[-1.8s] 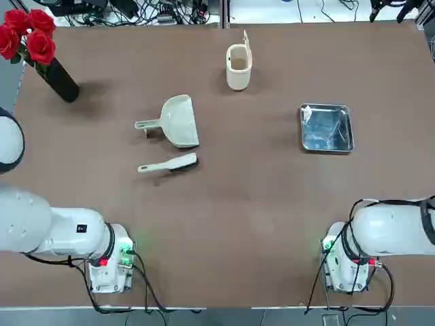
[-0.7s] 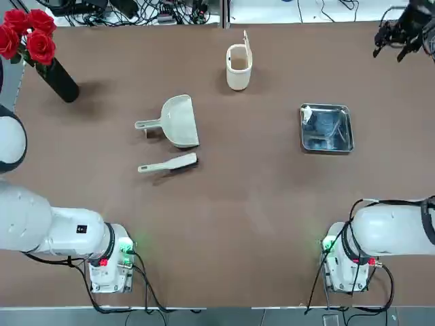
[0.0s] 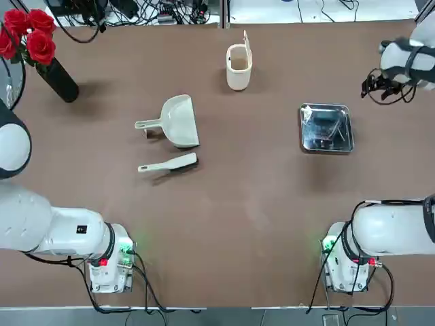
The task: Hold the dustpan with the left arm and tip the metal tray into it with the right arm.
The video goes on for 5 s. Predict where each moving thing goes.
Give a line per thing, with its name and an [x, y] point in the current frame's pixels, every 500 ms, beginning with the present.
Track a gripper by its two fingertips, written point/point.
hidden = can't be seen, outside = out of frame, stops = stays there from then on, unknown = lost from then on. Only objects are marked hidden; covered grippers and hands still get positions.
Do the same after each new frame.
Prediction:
pale green dustpan: [175, 122] [175, 122] [175, 122] [175, 122] [175, 122] [175, 122] [175, 122] [175, 122] [174, 122] [175, 118] [182, 111]
metal tray: [326, 128] [326, 128] [326, 128] [326, 128] [326, 128] [326, 128] [326, 128] [324, 127] [321, 124] [318, 120] [316, 114]
crumpled white paper: [307, 113] [307, 113] [307, 113] [307, 113] [307, 113] [307, 113] [306, 113] [304, 112] [302, 110] [298, 107] [294, 103]
left gripper: [103, 31]/[97, 22] [121, 62]/[115, 49] [132, 87]/[128, 75] [144, 112]/[142, 100] [145, 126]/[144, 113] [145, 134]/[145, 120] [148, 136]/[148, 123] [149, 135]/[148, 125] [148, 130]/[148, 124] [150, 123]/[150, 118] [156, 115]/[156, 110]
right gripper: [362, 96]/[382, 100] [354, 110]/[372, 112] [349, 115]/[363, 120] [343, 119]/[353, 127] [342, 120]/[350, 127] [343, 120]/[348, 125] [343, 120]/[347, 123] [342, 117]/[346, 120] [341, 115]/[343, 117] [339, 110]/[342, 113] [339, 102]/[341, 105]

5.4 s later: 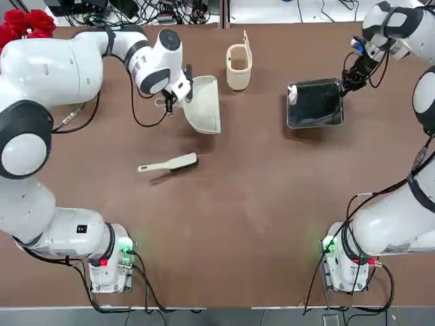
pale green dustpan: [196, 105] [220, 99] [232, 119] [232, 122] stops
metal tray: [315, 103] [311, 94] [301, 79] [297, 85] [282, 94] [270, 105] [262, 110] [262, 107] [262, 98] [262, 92] [262, 88]
crumpled white paper: [292, 94] [287, 85] [277, 71] [272, 79] [258, 90] [248, 101] [243, 107] [243, 103] [243, 94] hidden hidden
left gripper: [169, 109]/[169, 104] [192, 109]/[192, 104] [209, 127]/[209, 122] [209, 130]/[209, 124] stops
right gripper: [339, 91]/[342, 94] [336, 81]/[339, 84] [329, 67]/[332, 70] [324, 68]/[327, 70] [307, 73]/[310, 76] [292, 80]/[295, 82] [282, 83]/[285, 85] [279, 80]/[282, 82] [278, 71]/[281, 74] [277, 66]/[280, 68] [277, 63]/[280, 65]

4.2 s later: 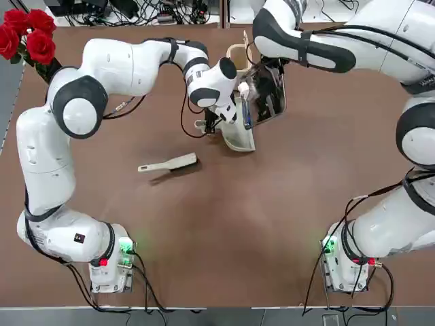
pale green dustpan: [232, 124] [232, 124] [232, 124] [232, 124] [231, 124] [231, 123] [230, 119] [230, 109] [229, 99] [228, 96] [216, 78]
metal tray: [262, 94] [262, 91] [262, 87] [262, 83] [269, 74] [276, 65] [288, 62] [307, 66] [325, 70] [336, 88] [328, 111]
crumpled white paper: [243, 90] hidden hidden hidden hidden hidden [229, 117] [228, 107] [227, 97] [225, 93] [213, 74]
left gripper: [210, 131]/[210, 126] [210, 131]/[210, 126] [210, 131]/[210, 126] [210, 131]/[210, 126] [210, 130]/[210, 125] [209, 130]/[209, 124] [208, 125]/[208, 120] [206, 116]/[206, 111] [205, 107]/[205, 101] [202, 103]/[202, 98] [187, 88]/[187, 82]
right gripper: [277, 68]/[281, 70] [277, 65]/[280, 67] [276, 62]/[280, 64] [276, 59]/[279, 61] [285, 48]/[288, 50] [293, 37]/[297, 39] [307, 34]/[311, 36] [330, 43]/[333, 45] [353, 52]/[356, 55] [364, 73]/[366, 76] [353, 97]/[356, 100]

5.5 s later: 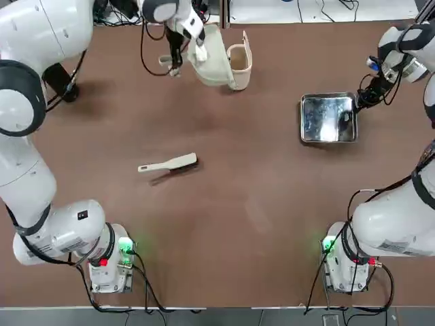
pale green dustpan: [205, 56] [198, 41] [195, 30] [196, 25] [200, 26] [203, 27] [193, 35] [182, 44] [170, 60] [170, 100] [175, 113]
crumpled white paper: [200, 53] [194, 38] [192, 28] [200, 32] [220, 49] [240, 67] hidden hidden hidden hidden hidden
left gripper: [176, 67]/[176, 61] [171, 51]/[171, 46] [169, 39]/[169, 34] [172, 33]/[173, 28] [178, 33]/[179, 28] [184, 33]/[186, 28] [170, 43]/[171, 38] [156, 54]/[156, 48] [140, 69]/[140, 63] [141, 98]/[141, 93] [148, 109]/[149, 104]
right gripper: [353, 108]/[356, 111] [352, 112]/[354, 116] [350, 112]/[354, 116] [353, 97]/[361, 102] [361, 65]/[376, 70] [370, 33]/[391, 38] [372, 23]/[396, 25] [375, 13]/[401, 12] [375, 5]/[402, 1] [371, 13]/[398, 10] [378, 15]/[405, 13]

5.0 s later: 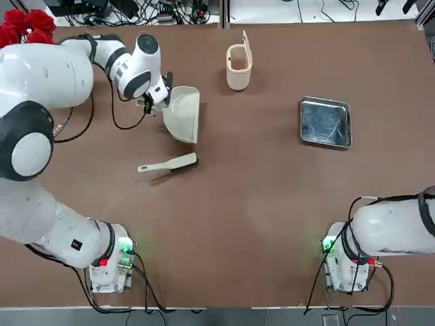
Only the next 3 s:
pale green dustpan: [175, 113] [176, 115] [179, 122] stops
left gripper: [148, 109]/[149, 104] [150, 114]/[150, 109] [154, 123]/[153, 117] [154, 122]/[152, 112] [148, 109]/[144, 96] [124, 60]/[103, 51] outside

